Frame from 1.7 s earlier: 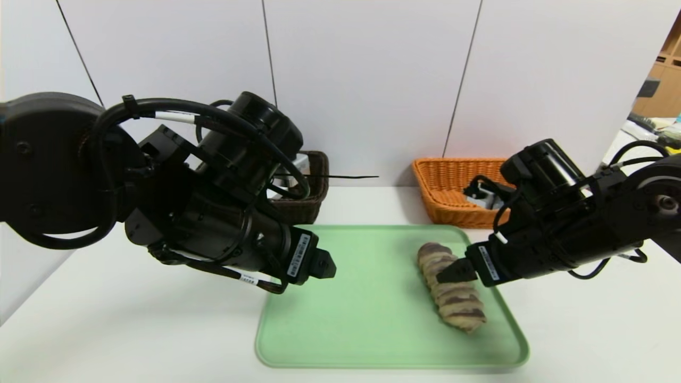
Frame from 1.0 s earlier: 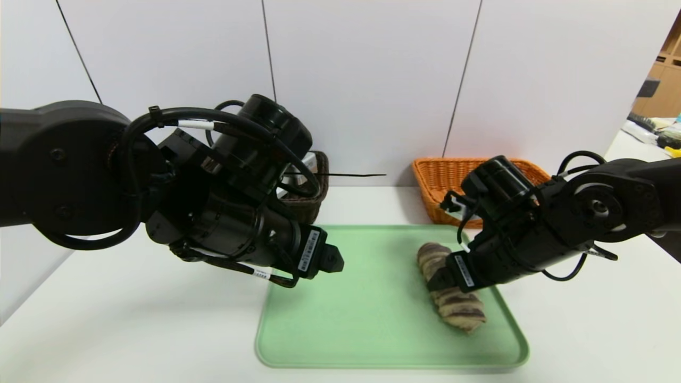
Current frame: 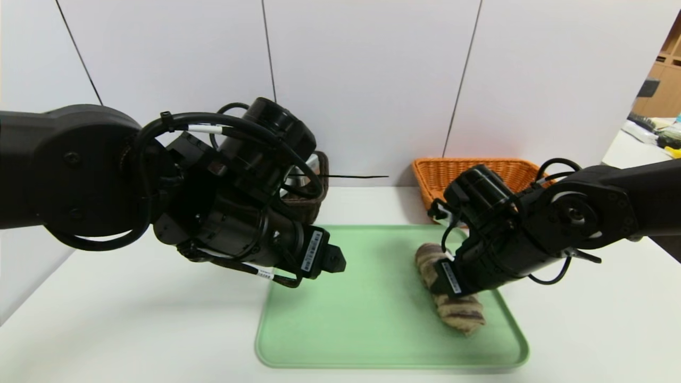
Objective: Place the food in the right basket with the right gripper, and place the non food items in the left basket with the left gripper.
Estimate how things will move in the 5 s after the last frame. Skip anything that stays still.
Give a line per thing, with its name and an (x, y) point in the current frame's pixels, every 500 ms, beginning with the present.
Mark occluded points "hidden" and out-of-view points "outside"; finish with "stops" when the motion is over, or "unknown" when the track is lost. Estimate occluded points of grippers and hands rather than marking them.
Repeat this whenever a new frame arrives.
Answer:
striped bread loaf: (450, 288) (462, 242) (473, 195) (488, 161) (510, 153) (508, 159) (504, 168) (501, 172) (497, 175) (493, 183) (494, 181)
robot's left gripper: (300, 248) (302, 242) (301, 239) (299, 236) (296, 235) (294, 233) stops
robot's right gripper: (447, 281) (454, 257) (463, 191) (499, 156) (517, 153) (520, 160) (516, 168) (514, 167) (505, 172) (501, 177) (504, 166)

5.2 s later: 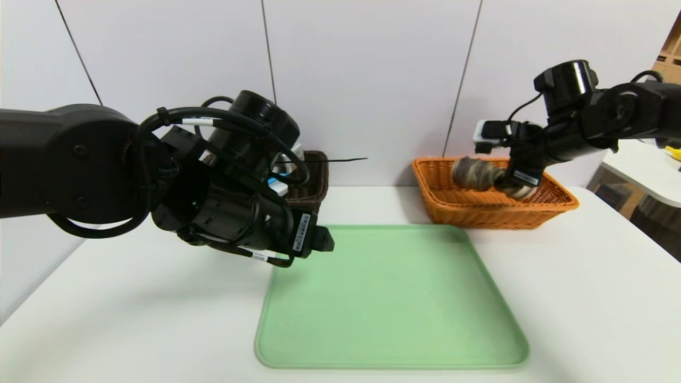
striped bread loaf: (495, 179) (480, 203) stops
robot's left gripper: (291, 233) (290, 232) (285, 225) (243, 189) (131, 193) (22, 260) outside outside stops
robot's right gripper: (507, 163) (498, 170) (504, 165) (545, 149) (648, 166) outside stops

